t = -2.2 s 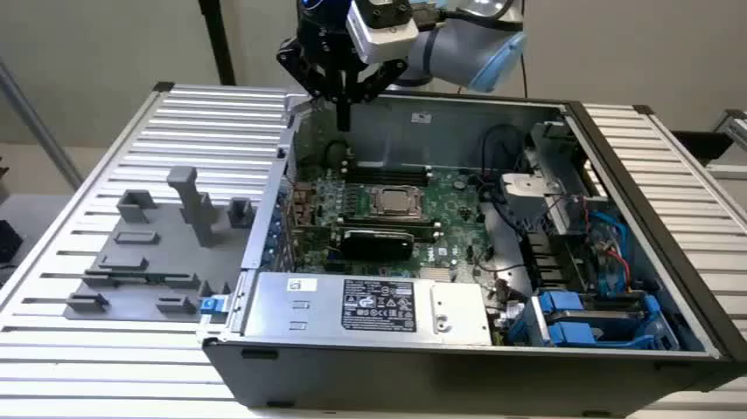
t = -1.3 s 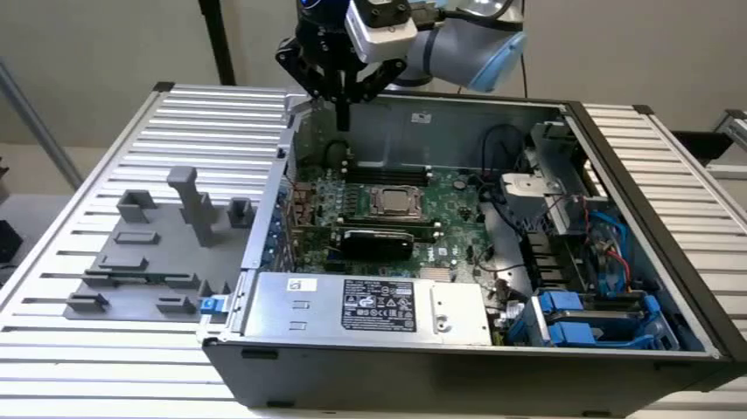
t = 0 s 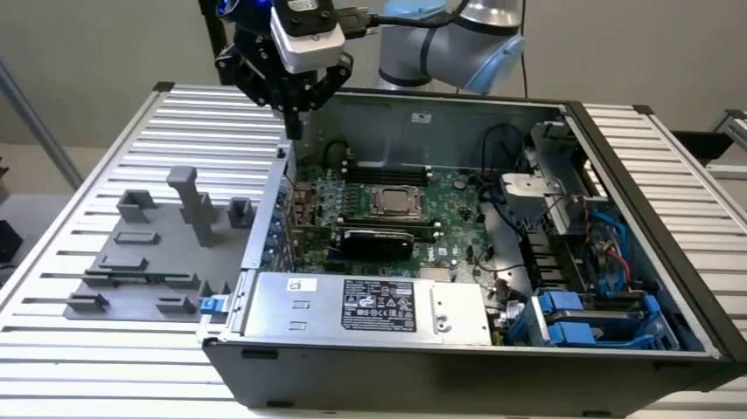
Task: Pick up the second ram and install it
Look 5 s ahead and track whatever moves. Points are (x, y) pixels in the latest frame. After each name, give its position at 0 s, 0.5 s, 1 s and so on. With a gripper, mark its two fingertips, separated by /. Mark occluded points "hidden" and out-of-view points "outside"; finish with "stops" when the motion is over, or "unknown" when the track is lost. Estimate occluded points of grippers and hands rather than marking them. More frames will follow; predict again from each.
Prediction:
gripper: (295, 139)/(295, 139) (274, 142)/(274, 142) (252, 145)/(252, 145) (230, 146)/(230, 146) (209, 148)/(209, 148) (188, 151)/(188, 151) (166, 154)/(166, 154) (150, 159)/(150, 159) (135, 164)/(135, 164) (119, 168)/(119, 168) (108, 172)/(108, 172)

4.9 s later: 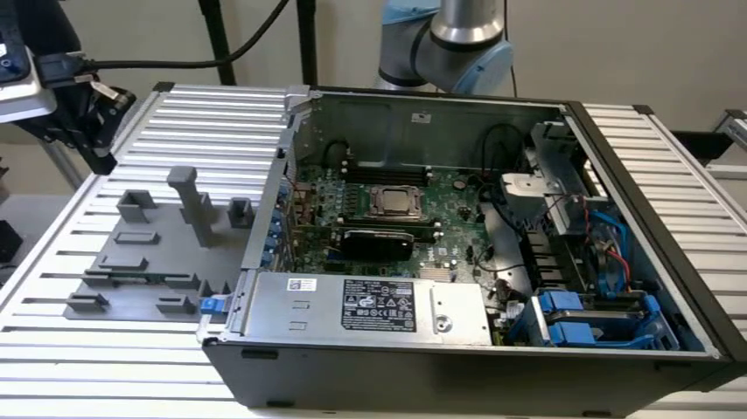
gripper: (110, 171)/(110, 171) (103, 174)/(103, 174) (100, 175)/(100, 175) (100, 175)/(100, 175) (100, 175)/(100, 175) (100, 175)/(100, 175) (100, 177)/(100, 177) (100, 179)/(100, 179) (101, 181)/(101, 181) stops

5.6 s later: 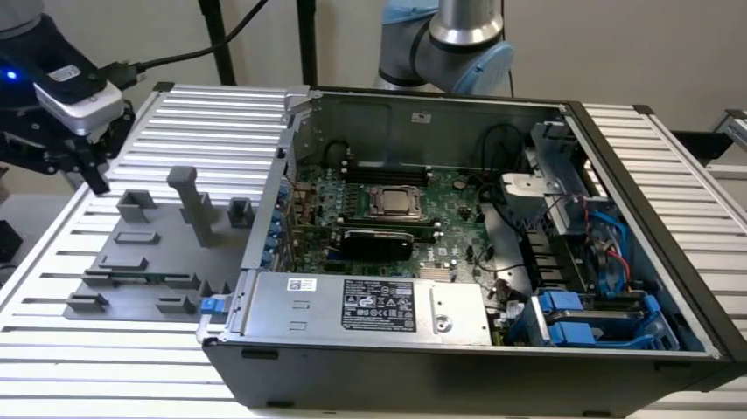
gripper: (104, 190)/(104, 190) (105, 193)/(105, 193) (107, 196)/(107, 196) (108, 200)/(108, 200) (109, 203)/(109, 203) (110, 206)/(110, 206) (111, 209)/(111, 209) (112, 212)/(112, 212) (113, 215)/(113, 215) (114, 217)/(114, 217) (115, 220)/(115, 220)

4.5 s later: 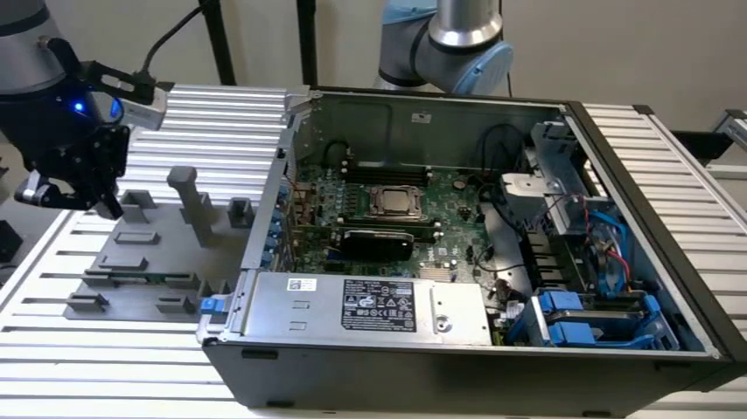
gripper: (114, 217)/(114, 217) (115, 220)/(115, 220) (116, 222)/(116, 222) (117, 228)/(117, 228) (119, 235)/(119, 235) (124, 240)/(124, 240) (137, 213)/(108, 268) (140, 218)/(112, 273) (142, 223)/(116, 278) (143, 229)/(119, 284) (145, 235)/(121, 290)

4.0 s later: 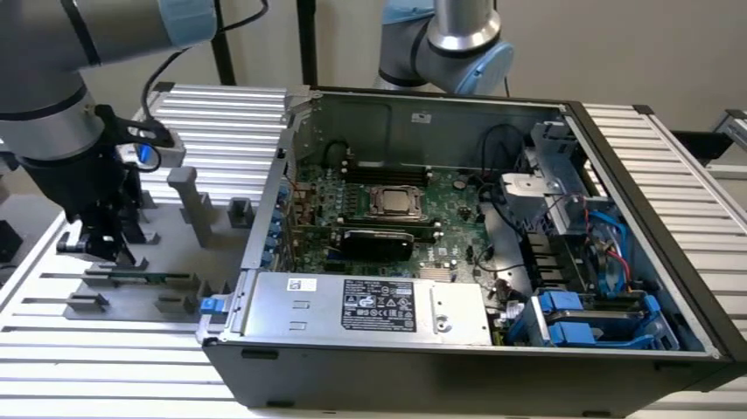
gripper: (142, 223)/(116, 278) (143, 229)/(119, 284) (145, 235)/(121, 290) (147, 240)/(124, 296) (150, 245)/(128, 300) (151, 248)/(130, 303) (148, 269)/(140, 288) (146, 281)/(146, 281) stops

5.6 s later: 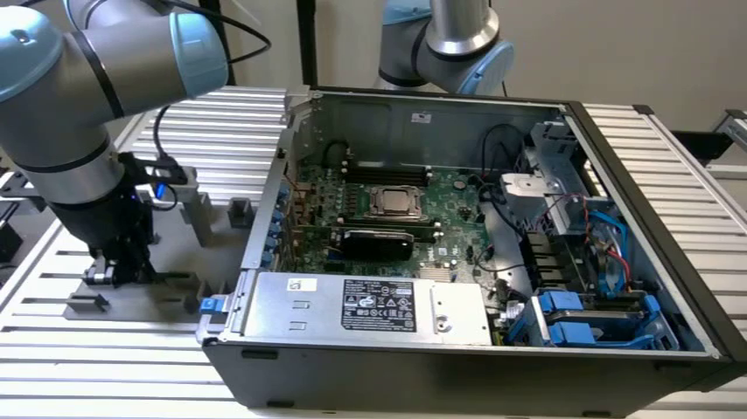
green RAM stick: (140, 278) (140, 278) (138, 275) (131, 266) (124, 256) (118, 245) (121, 232) (124, 218) (127, 205) (130, 191) (138, 175)
gripper: (146, 281)/(146, 281) (146, 281)/(146, 281) (145, 279)/(145, 279) (139, 269)/(139, 269) (132, 259)/(132, 259) (126, 248)/(126, 248) (121, 236)/(121, 236) (121, 223)/(121, 223) (129, 209)/(129, 209) (140, 194)/(140, 194) (152, 178)/(152, 178)

